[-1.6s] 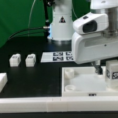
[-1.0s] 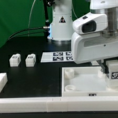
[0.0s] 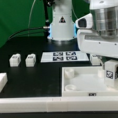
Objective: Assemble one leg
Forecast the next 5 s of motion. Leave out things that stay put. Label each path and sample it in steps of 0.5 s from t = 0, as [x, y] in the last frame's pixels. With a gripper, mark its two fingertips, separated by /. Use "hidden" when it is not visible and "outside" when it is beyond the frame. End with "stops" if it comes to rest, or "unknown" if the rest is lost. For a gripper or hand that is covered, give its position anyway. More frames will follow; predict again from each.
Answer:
gripper: [109, 71]/outside [114, 70]/outside [113, 68]/outside [108, 70]/outside [107, 72]/outside [103, 74]/outside [108, 73]/outside [108, 73]/outside [106, 73]/[117, 73] [107, 72]/[115, 75] [109, 72]/[114, 76]

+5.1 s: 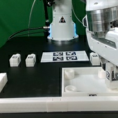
gripper: [107, 71]/[116, 77] [103, 71]/outside [102, 72]/outside [101, 75]/outside [107, 74]/outside [108, 74]/outside [107, 73]/outside [109, 72]/[117, 75] [109, 71]/[117, 77] [104, 71]/outside [103, 73]/outside

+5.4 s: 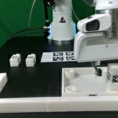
gripper: [102, 75]/outside [104, 75]/outside [108, 75]/outside [107, 75]/outside [109, 74]/outside [115, 73]/outside [115, 72]/outside [111, 72]/outside [106, 74]/outside [105, 76]/outside [109, 75]/outside

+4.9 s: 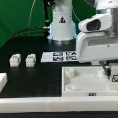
gripper: [109, 76]/outside [109, 75]/outside [108, 75]/outside [108, 74]/[117, 76] [113, 73]/[117, 77] [113, 72]/outside [110, 71]/outside [106, 73]/outside [103, 75]/outside [104, 76]/outside [110, 75]/outside

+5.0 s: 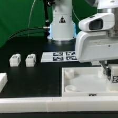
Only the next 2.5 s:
gripper: [110, 75]/outside [110, 75]/outside [108, 74]/outside [109, 74]/[117, 76] [113, 73]/[116, 76] [113, 73]/[112, 77]

